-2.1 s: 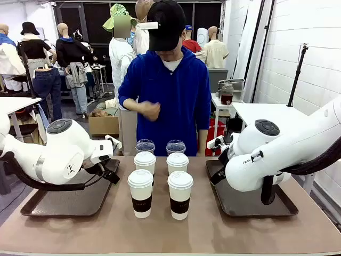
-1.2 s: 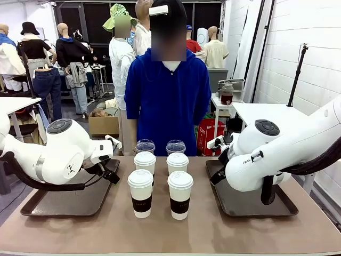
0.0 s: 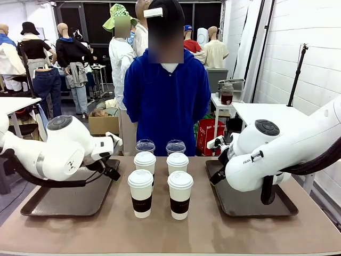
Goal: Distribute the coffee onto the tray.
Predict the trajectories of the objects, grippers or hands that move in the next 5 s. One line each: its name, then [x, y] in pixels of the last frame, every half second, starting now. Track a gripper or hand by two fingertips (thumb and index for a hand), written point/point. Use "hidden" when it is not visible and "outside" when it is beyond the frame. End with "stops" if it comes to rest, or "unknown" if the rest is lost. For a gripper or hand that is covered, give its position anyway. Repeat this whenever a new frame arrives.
hand on the left: outside outside outside outside outside outside outside outside [117, 139]/[109, 143] [126, 148]/[111, 154] [151, 169]/[133, 180]
robot's left gripper: [120, 182]/[105, 172] [118, 144]/[103, 135] [115, 136]/[100, 127] [115, 135]/[100, 125] [112, 132]/[102, 121] [106, 129]/[99, 120] stops
robot's right gripper: [227, 173]/[212, 183] [225, 165]/[212, 175] [233, 135]/[219, 144] [230, 120]/[217, 130] [235, 112]/[224, 123] [237, 106]/[230, 116] stops

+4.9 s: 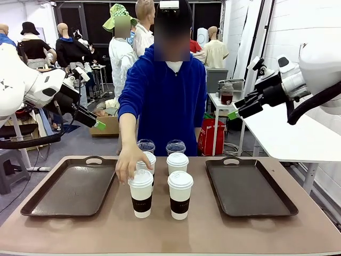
white paper coffee cup: [141, 193] [140, 193] [125, 180] [106, 165] [87, 149] [71, 158] [59, 170] stops
hand on the left: [151, 169]/[133, 180] [151, 172]/[134, 183] [134, 161]/[116, 170] [113, 147]/[94, 153] [92, 132]/[73, 136] [77, 143]/[57, 144] [72, 152]/[51, 152] [97, 143]/[80, 144] [119, 146]/[111, 147] [144, 151]/[141, 157] [141, 151]/[139, 157]
hand on the right: [194, 151]/[194, 157] [194, 151]/[194, 157] [194, 152]/[195, 158] [195, 152]/[196, 159] [196, 153]/[197, 159] [199, 151]/[200, 157] [203, 149]/[204, 155] [208, 151]/[209, 158] [211, 155]/[214, 162] [209, 153]/[212, 159] [198, 130]/[201, 134]
robot's right gripper: [235, 106]/[229, 116] [235, 106]/[229, 116] [236, 106]/[229, 116] [233, 108]/[228, 117] [223, 113]/[221, 123] [222, 123]/[222, 131] [222, 128]/[222, 136] [222, 128]/[222, 136] [216, 135]/[218, 142] [216, 142]/[219, 148] [212, 151]/[214, 157]

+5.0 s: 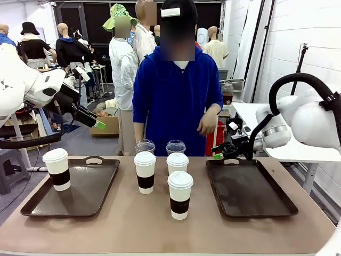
white paper coffee cup: [177, 173] [177, 173] [177, 173] [178, 170] [175, 148] [164, 113] [145, 132] [100, 139] [76, 148] [68, 153] [67, 156]
hand on the left: [141, 151]/[139, 157] [139, 145]/[137, 152] [139, 144]/[137, 151] [142, 137]/[139, 143] [150, 119]/[148, 126] [160, 94]/[161, 106] [145, 116]/[137, 126] [105, 126]/[89, 130] [84, 139]/[66, 133] [75, 144]/[60, 137] [74, 148]/[59, 139]
hand on the right: [198, 130]/[201, 134] [172, 142]/[183, 153] [170, 153]/[178, 164] [171, 149]/[179, 160] [170, 127]/[177, 138] [170, 92]/[175, 101] [186, 114]/[188, 125] [204, 144]/[206, 152] [206, 152]/[209, 159] [208, 150]/[211, 157] [210, 149]/[213, 156]
robot's right gripper: [212, 151]/[214, 157] [211, 151]/[213, 157] [195, 153]/[197, 159] [198, 151]/[199, 157] [211, 150]/[212, 155] [210, 151]/[212, 156] [210, 151]/[212, 156] [210, 151]/[212, 156] [210, 151]/[212, 156] [202, 153]/[204, 158] [193, 155]/[195, 162]

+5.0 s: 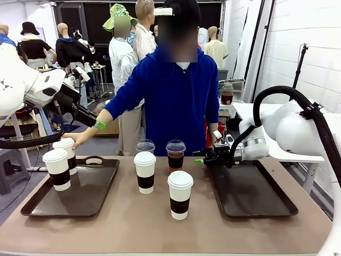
clear iced coffee cup: [176, 157] [176, 157] [176, 157] [176, 157] [176, 157] [176, 157] [176, 157] [178, 154] [183, 147] [188, 140] [211, 137]
hand on the left: [74, 148]/[59, 139] [95, 144]/[82, 140] [145, 147]/[142, 154] [146, 148]/[143, 155] [146, 149]/[143, 156] [147, 150]/[144, 157] [138, 148]/[134, 155] [132, 148]/[125, 156] [145, 152]/[134, 163] [158, 156]/[144, 170] [156, 155]/[143, 167]
hand on the right: [210, 149]/[213, 156] [212, 150]/[214, 157] [215, 152]/[217, 159] [217, 152]/[219, 159] [214, 153]/[216, 159] [213, 153]/[215, 159] [212, 153]/[215, 159] [211, 153]/[214, 159] [210, 153]/[212, 159] [208, 153]/[210, 159] [207, 152]/[209, 159]
robot's right gripper: [193, 155]/[195, 162] [193, 155]/[195, 162] [193, 156]/[194, 163] [185, 158]/[187, 165] [181, 157]/[183, 165] [178, 158]/[180, 165] [173, 158]/[176, 166] [171, 159]/[173, 165] [173, 157]/[174, 162] [183, 141]/[186, 146] [206, 139]/[210, 144]

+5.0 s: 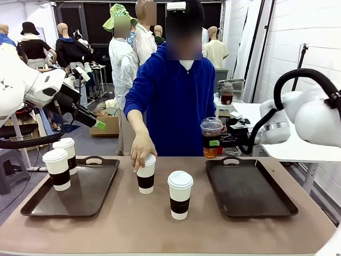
white paper coffee cup: [145, 172] [128, 167] [74, 174] [57, 180] [52, 183] [48, 184] stops
clear iced coffee cup: [211, 137] [222, 147] [223, 151] [226, 154] [234, 164] [239, 172] [238, 177] [237, 181] stops
hand on the left: [156, 155]/[143, 167] [139, 147]/[122, 158] [86, 159]/[60, 162] [70, 167]/[43, 166] [77, 158]/[51, 156] [93, 152]/[72, 152] [124, 151]/[113, 155] [149, 150]/[146, 157] [149, 149]/[146, 156] [146, 149]/[143, 156] [137, 152]/[133, 157]
robot's right gripper: [206, 139]/[210, 144] [215, 150]/[220, 155] [216, 153]/[221, 158] [218, 155]/[222, 160] [229, 165]/[235, 171] [232, 173]/[238, 181] [230, 180]/[236, 187] [229, 182]/[235, 189] [230, 180]/[238, 190] [233, 179]/[242, 189] [242, 179]/[249, 188]

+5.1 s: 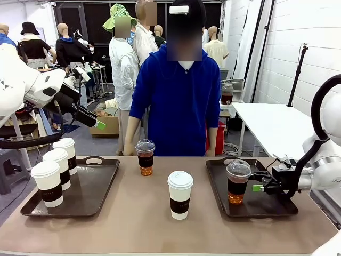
white paper coffee cup: [180, 195] [180, 195] [180, 195] [180, 195] [180, 195] [180, 194] [173, 184] [151, 161] [119, 146] [101, 149] [93, 154]
hand on the left: [134, 154]/[128, 158] [110, 149]/[105, 152] [106, 147]/[100, 149] [135, 159]/[129, 164] [173, 166]/[164, 178] [185, 170]/[185, 184] [177, 160]/[176, 171] [155, 139]/[151, 144] [128, 127]/[115, 128] [111, 134]/[91, 134] [104, 141]/[82, 140]
hand on the right: [207, 156]/[209, 162] [206, 156]/[208, 162] [205, 156]/[208, 162] [204, 154]/[207, 161] [203, 153]/[205, 158] [202, 151]/[205, 156] [202, 152]/[205, 157] [204, 153]/[207, 159] [206, 154]/[209, 161] stops
robot's right gripper: [244, 179]/[251, 188] [248, 179]/[254, 188] [247, 179]/[254, 188] [248, 173]/[254, 182] [245, 161]/[251, 169] [229, 158]/[234, 166] [220, 158]/[225, 166] [221, 158]/[226, 166] [219, 158]/[224, 165] [202, 157]/[205, 164] [191, 157]/[192, 165]

